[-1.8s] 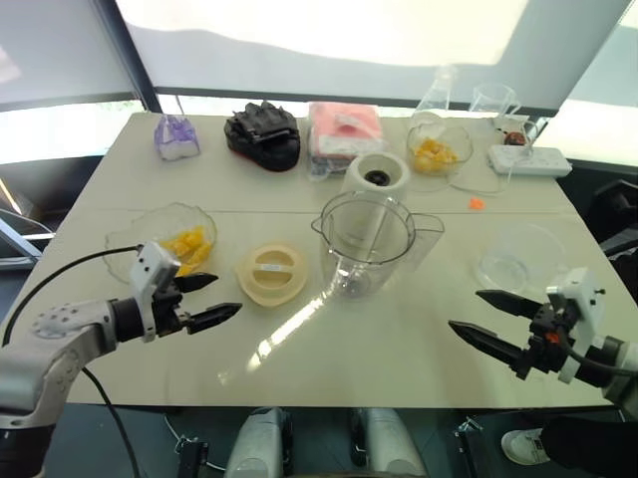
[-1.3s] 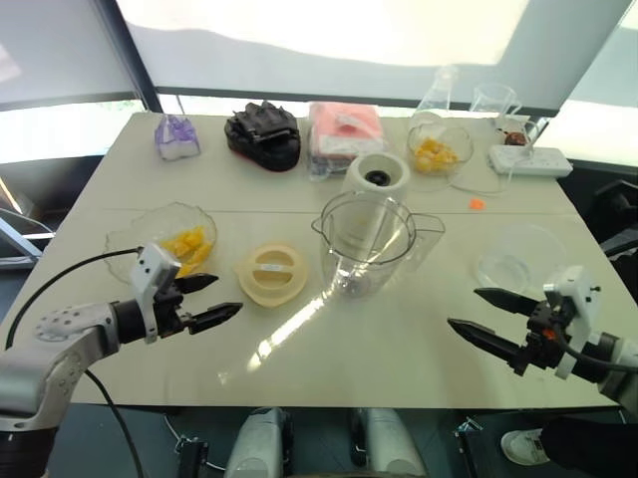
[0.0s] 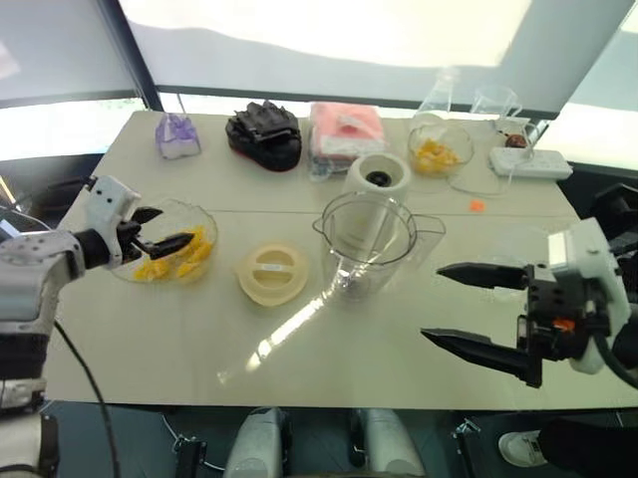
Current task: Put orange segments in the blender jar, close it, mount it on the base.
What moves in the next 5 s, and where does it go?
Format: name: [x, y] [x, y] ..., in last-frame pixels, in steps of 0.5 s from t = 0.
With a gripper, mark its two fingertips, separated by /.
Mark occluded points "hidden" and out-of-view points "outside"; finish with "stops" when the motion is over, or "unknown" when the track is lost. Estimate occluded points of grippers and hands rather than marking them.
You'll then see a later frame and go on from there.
orange segment: [185, 240] [185, 240] [185, 240] [187, 241] [187, 239] [182, 225] [176, 211] [296, 157] [367, 206] [353, 270] [347, 283]
left gripper: [194, 234]/[163, 211] [189, 246]/[168, 220] [189, 255]/[176, 229] [191, 251]/[184, 236] [188, 243]/[185, 238] [174, 228]/[172, 223] [161, 213]/[159, 207] [279, 155]/[280, 144] [356, 200]/[357, 191] [377, 212]/[386, 187] [340, 213]/[340, 177]
right gripper: [420, 331]/[436, 271] [410, 319]/[430, 263] [402, 312]/[426, 258] [401, 305]/[427, 254] [402, 302]/[429, 253] [407, 304]/[435, 258] [413, 306]/[441, 264] [426, 303]/[456, 265] [427, 303]/[462, 269] [431, 298]/[468, 267] [469, 300]/[515, 284]

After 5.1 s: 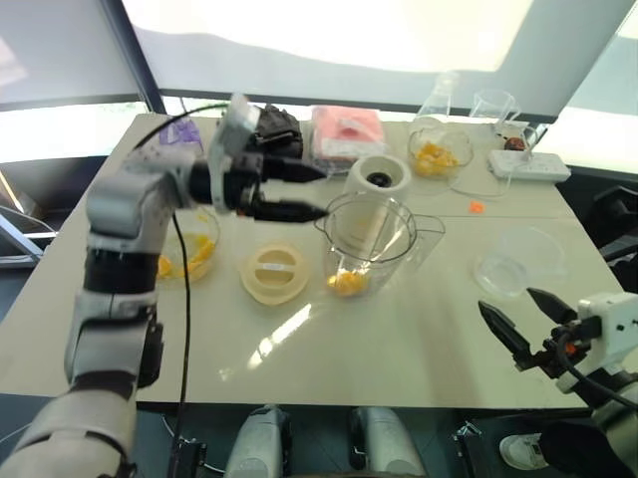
clear plastic measuring cup: [519, 259] [519, 259] [519, 259] [519, 259] [519, 259] [520, 258] [520, 255] [520, 253] [542, 162] [486, 128] [447, 147]
left gripper: [330, 213]/[328, 175] [331, 262]/[325, 224] [333, 311]/[322, 273] [331, 315]/[320, 277] [330, 316]/[319, 278] [329, 315]/[317, 277] [325, 314]/[313, 277] [322, 314]/[309, 277] [295, 301]/[283, 266] [288, 275]/[272, 243] [282, 255]/[266, 222]
right gripper: [477, 301]/[526, 289] [511, 295]/[557, 291] [544, 290]/[588, 293] [542, 284]/[585, 287] [534, 276]/[574, 279] [533, 270]/[562, 272] [538, 268]/[557, 268] [543, 266]/[552, 265] [581, 180]/[591, 176] [535, 134]/[544, 125] [492, 130]/[496, 118]

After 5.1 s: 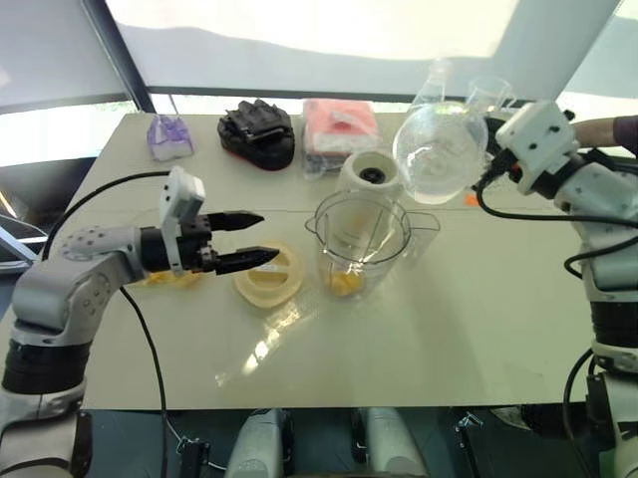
clear plastic measuring cup: [442, 152] [422, 166] [417, 165] [414, 160] [417, 151] [483, 100] [545, 117] [530, 230] [512, 248] [505, 248] [510, 252]
left gripper: [280, 251]/[265, 218] [279, 240]/[263, 207] [279, 240]/[263, 208] [281, 240]/[265, 209] [283, 243]/[267, 211] [284, 243]/[268, 212] [293, 249]/[279, 217] [299, 260]/[284, 229] [286, 251]/[267, 224] [285, 250]/[266, 223] [265, 244]/[247, 217]
right gripper: [484, 130]/[487, 118] [455, 134]/[461, 125] [446, 124]/[454, 113] [444, 115]/[452, 102] [449, 115]/[458, 106] [514, 129]/[525, 121] [595, 142]/[606, 134] [561, 242]/[571, 239] [541, 258]/[552, 255] [520, 268]/[564, 267] [525, 289]/[578, 292]

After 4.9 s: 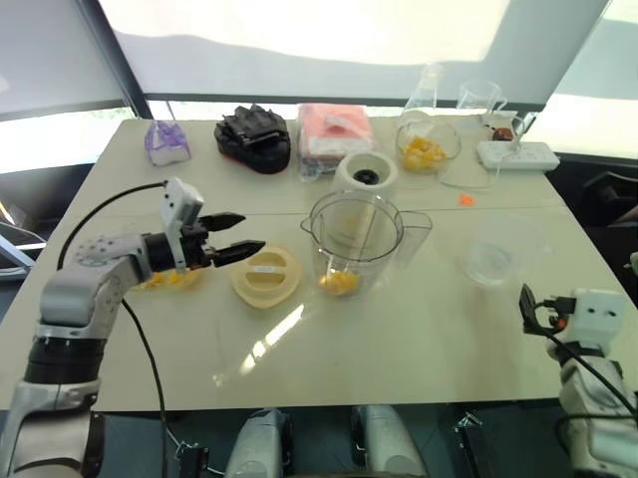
clear plastic measuring cup: [509, 251] [514, 254] [521, 259] stops
beige blender lid: [272, 274] [272, 274] [272, 274] [276, 273] [279, 273] [304, 173] [363, 129] [372, 186] [374, 221] [379, 218] [376, 213]
left gripper: [266, 243]/[246, 217] [259, 248]/[251, 214] [260, 267]/[262, 234] [269, 269]/[270, 246] [277, 271]/[279, 258] [302, 179]/[298, 163] [357, 135]/[353, 113] [364, 188]/[365, 169] [367, 221]/[371, 203] [373, 218]/[377, 200] [371, 213]/[375, 195]
right gripper: [524, 283]/[576, 290] [527, 314]/[585, 302] [495, 349]/[542, 326] [466, 344]/[511, 320] [437, 339]/[480, 314] [420, 335]/[459, 312] [412, 314]/[452, 295] [407, 291]/[449, 278] [408, 273]/[452, 262] [404, 263]/[447, 253] [401, 260]/[443, 250]

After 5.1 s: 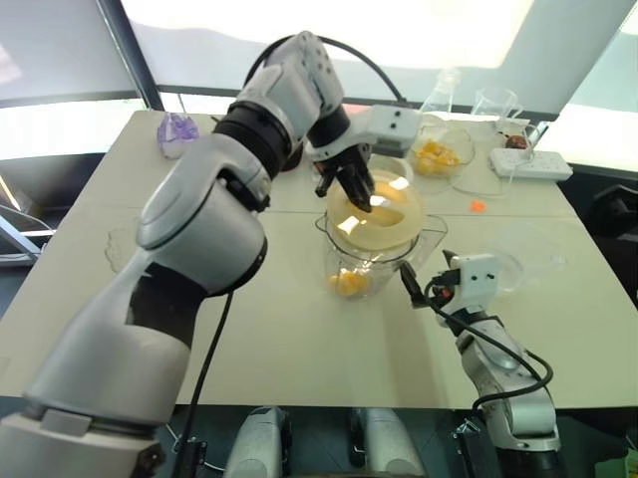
orange segment: [347, 283] [347, 283] [347, 283] [349, 285] [350, 286] [359, 286] [359, 286] [359, 286] [361, 283] [368, 284] [401, 239]
beige blender lid: [375, 211] [373, 217] [367, 227] [370, 228] [371, 230] [381, 232] [381, 234] [379, 231] [380, 226] [388, 225] [426, 162]
clear blender jar: [370, 245] [370, 245] [370, 245] [372, 247] [373, 248] [382, 252] [382, 252] [382, 252] [383, 248] [391, 246] [424, 196]
left gripper: [370, 211]/[374, 193] [367, 217]/[371, 199] [361, 229]/[365, 211] [364, 230]/[368, 212] [365, 231]/[368, 212] [378, 231]/[376, 213] [377, 234]/[375, 215] [386, 243]/[384, 205] [399, 193]/[391, 152] [346, 142]/[318, 111] [317, 232]/[291, 204]
right gripper: [401, 261]/[443, 250] [401, 261]/[443, 250] [400, 258]/[440, 245] [408, 254]/[429, 241] [414, 250]/[424, 240] [423, 253]/[432, 244] [423, 254]/[432, 245] [422, 251]/[431, 242] [424, 248]/[434, 239] [433, 250]/[444, 241] [475, 197]/[486, 189]

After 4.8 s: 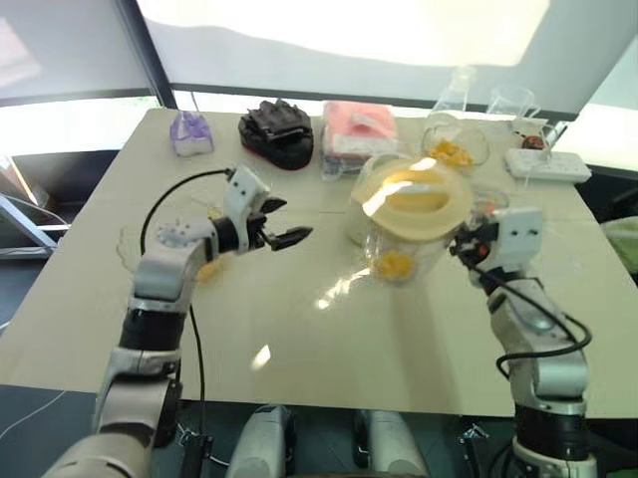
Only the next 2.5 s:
orange segment: [395, 265] [410, 200] [407, 156] [385, 153] [377, 160] [379, 170]
beige blender lid: [413, 199] [445, 107] [450, 51] [424, 52] [412, 63] [410, 79]
clear blender jar: [416, 224] [438, 153] [438, 108] [414, 105] [403, 113] [402, 124]
left gripper: [313, 230]/[288, 202] [322, 235]/[295, 207] stops
right gripper: [465, 227]/[477, 219] [490, 152]/[501, 144] [490, 106]/[500, 98] [460, 110]/[470, 102] [447, 122]/[458, 114] [444, 133]/[455, 125]

